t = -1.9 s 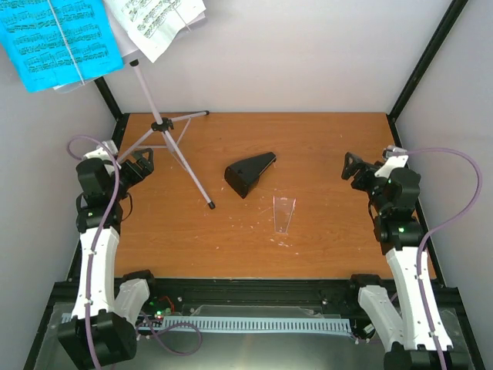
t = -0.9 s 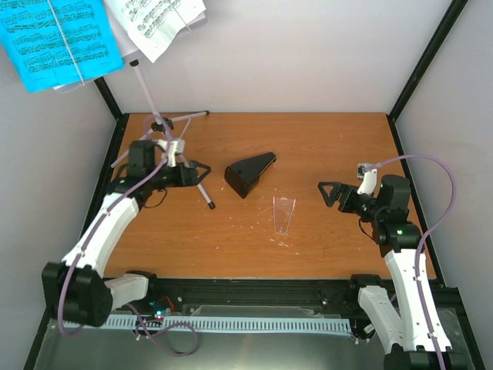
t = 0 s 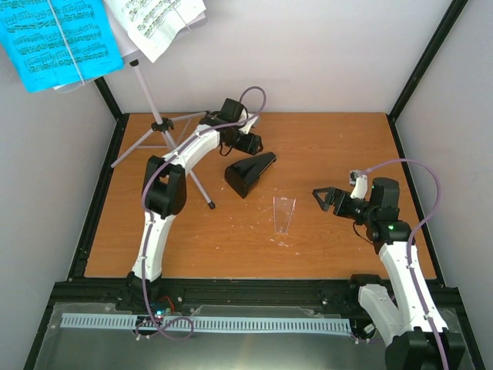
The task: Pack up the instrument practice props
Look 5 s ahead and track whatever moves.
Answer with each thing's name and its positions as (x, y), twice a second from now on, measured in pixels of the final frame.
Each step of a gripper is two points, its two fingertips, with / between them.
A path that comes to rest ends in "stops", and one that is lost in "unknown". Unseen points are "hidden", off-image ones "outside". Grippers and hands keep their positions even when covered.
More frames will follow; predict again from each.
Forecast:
black metronome: (248, 173) (248, 173) (249, 173) (245, 176) (238, 186) (235, 202) (238, 218) (240, 227) (242, 228) (245, 227) (259, 218)
robot's left gripper: (247, 145)/(262, 150) (256, 152)/(272, 161) (259, 154)/(275, 166) (256, 158)/(269, 168) (249, 165)/(261, 174) (244, 178)/(255, 187) (251, 194)/(260, 205) (254, 203)/(263, 214) (257, 204)/(265, 216) (252, 193)/(268, 212) (233, 175)/(255, 192)
robot's right gripper: (314, 192)/(334, 197) (313, 192)/(333, 198) (313, 194)/(333, 200) (314, 196)/(333, 202) (314, 197)/(333, 204) (308, 198)/(324, 207) (274, 200)/(291, 204) (263, 203)/(279, 205) (257, 202)/(270, 204) (260, 201)/(270, 202) (273, 194)/(285, 193)

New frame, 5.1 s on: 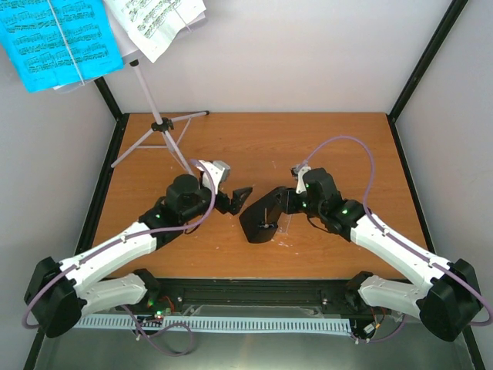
black metronome: (262, 217) (256, 217) (252, 218) (251, 219) stops
robot's left gripper: (228, 172)/(251, 188) (202, 164)/(224, 167) (192, 184)/(214, 183) (194, 195)/(214, 192) (195, 199)/(215, 196) (211, 218)/(225, 215) (220, 222)/(229, 219) (226, 216)/(233, 214) (230, 214)/(238, 214) (211, 195)/(230, 196) (192, 145)/(213, 152)
robot's right gripper: (273, 194)/(285, 193) (263, 198)/(276, 194) (251, 199)/(265, 194) (248, 200)/(262, 196) (242, 182)/(274, 175) (279, 202)/(299, 206) (271, 217)/(283, 219) (266, 221)/(275, 222) (259, 234)/(271, 233) (265, 215)/(288, 209) (244, 209)/(263, 187)

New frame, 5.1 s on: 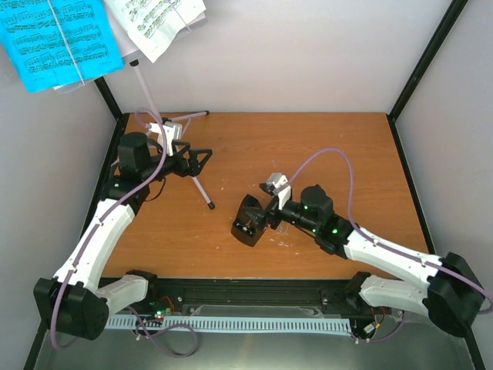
robot's left gripper: (190, 145)/(211, 152) (183, 152)/(207, 159) (182, 149)/(206, 157) (191, 152)/(213, 162) (232, 176)/(239, 185) (243, 187)/(246, 194) (244, 187)/(246, 194) (246, 190)/(248, 196) (246, 190)/(248, 196) (244, 185)/(249, 195) (234, 175)/(244, 192)
robot's right gripper: (242, 208)/(260, 186) (234, 213)/(251, 189) (240, 213)/(260, 192) (241, 214)/(259, 194) (242, 213)/(257, 196) (243, 212)/(256, 198) (244, 211)/(254, 199) (243, 211)/(254, 199) (241, 210)/(253, 197) (239, 215)/(257, 196) (262, 196)/(286, 179)

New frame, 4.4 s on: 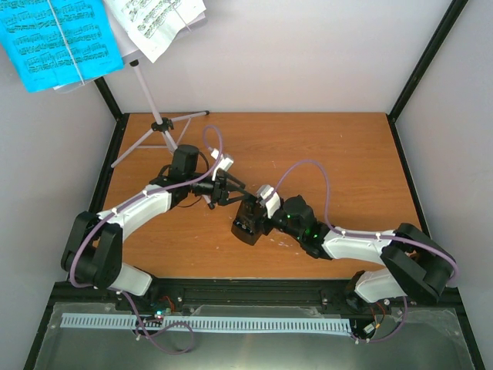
robot's left gripper: (245, 187)/(249, 196) (233, 173)/(243, 190) (238, 198)/(251, 214) (242, 201)/(251, 213) (243, 203)/(250, 212) (244, 203)/(251, 212) (238, 208)/(251, 223) (230, 214)/(243, 224) (233, 216)/(246, 225) (237, 219)/(251, 228) (231, 207)/(248, 217)
robot's right gripper: (240, 214)/(256, 196) (256, 201)/(279, 182) (283, 191)/(309, 184) (286, 191)/(312, 187) (286, 192)/(311, 188) (285, 192)/(310, 188) (281, 197)/(306, 193) (269, 220)/(288, 220) (266, 220)/(280, 221) (262, 210)/(273, 211) (269, 198)/(286, 199)

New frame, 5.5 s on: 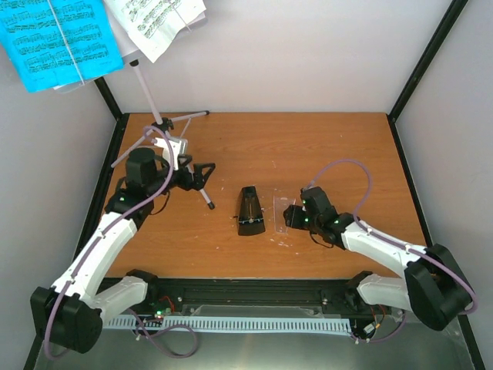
clear plastic metronome cover: (283, 214) (283, 214) (284, 214) (285, 213) (292, 208) (293, 191) (269, 215) (262, 241) (257, 253) stops
robot's left gripper: (192, 159)/(215, 167) (179, 164)/(205, 173) (178, 163)/(205, 173) (177, 162)/(204, 172) (174, 161)/(202, 171) (189, 165)/(212, 178) (221, 174)/(223, 192) (241, 212)/(238, 223) (243, 224)/(239, 231) (244, 233)/(240, 238) (242, 236)/(239, 240)
robot's right gripper: (285, 213)/(299, 216) (283, 221)/(293, 223) (282, 223)/(290, 223) (290, 221)/(293, 221) (303, 215)/(304, 215) (303, 192)/(304, 192) (282, 224)/(283, 223) (273, 252)/(274, 252) (266, 255)/(267, 255) stops

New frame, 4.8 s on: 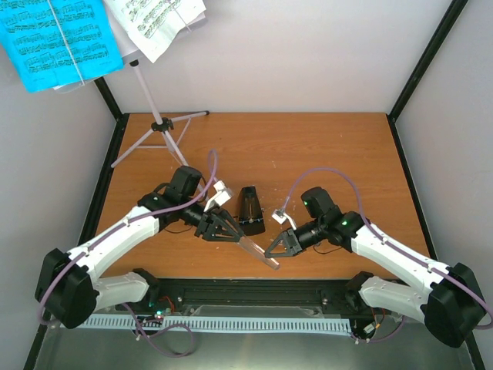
clear plastic metronome cover: (257, 251) (257, 250) (257, 250) (257, 246) (259, 226) (263, 176) (256, 163) (254, 158) (255, 158) (259, 165) (274, 192)
robot's left gripper: (242, 235)/(239, 240) (241, 237)/(239, 240) (241, 237)/(240, 239) (241, 238)/(241, 238) (243, 222)/(243, 222) (241, 171)/(241, 172) (233, 161)/(233, 161) (230, 160)/(230, 160) (231, 161)/(231, 161) (231, 162)/(231, 164) (230, 206)/(239, 205)
robot's right gripper: (266, 254)/(266, 254) (266, 253)/(266, 253) (266, 252)/(266, 252) (267, 251)/(267, 251) (272, 216)/(288, 209) (295, 173)/(310, 172) (282, 152)/(291, 153) (268, 147)/(273, 147) (267, 146)/(273, 147) (270, 148)/(275, 149) (288, 184)/(298, 183)

